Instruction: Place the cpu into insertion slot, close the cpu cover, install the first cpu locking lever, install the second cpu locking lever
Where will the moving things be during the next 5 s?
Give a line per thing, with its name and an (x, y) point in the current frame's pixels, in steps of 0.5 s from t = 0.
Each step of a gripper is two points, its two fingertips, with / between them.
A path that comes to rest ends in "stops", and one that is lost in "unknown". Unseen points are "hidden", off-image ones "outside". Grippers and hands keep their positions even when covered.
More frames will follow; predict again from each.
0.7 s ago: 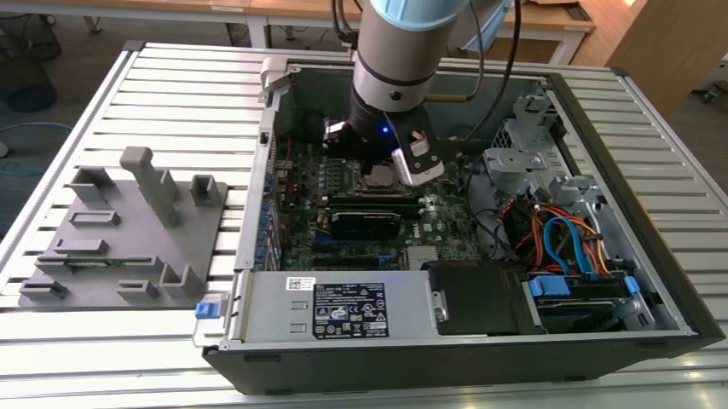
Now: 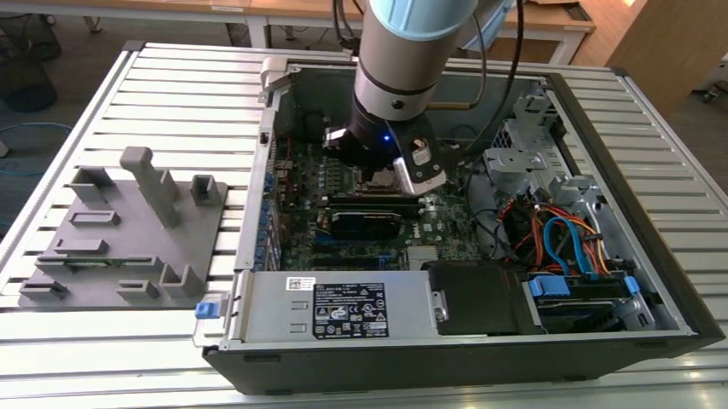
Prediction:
gripper: (368, 186)/(368, 186) (367, 190)/(367, 190) (364, 193)/(364, 193) (360, 197)/(360, 197) (358, 200)/(358, 200) (357, 203)/(356, 203) stops

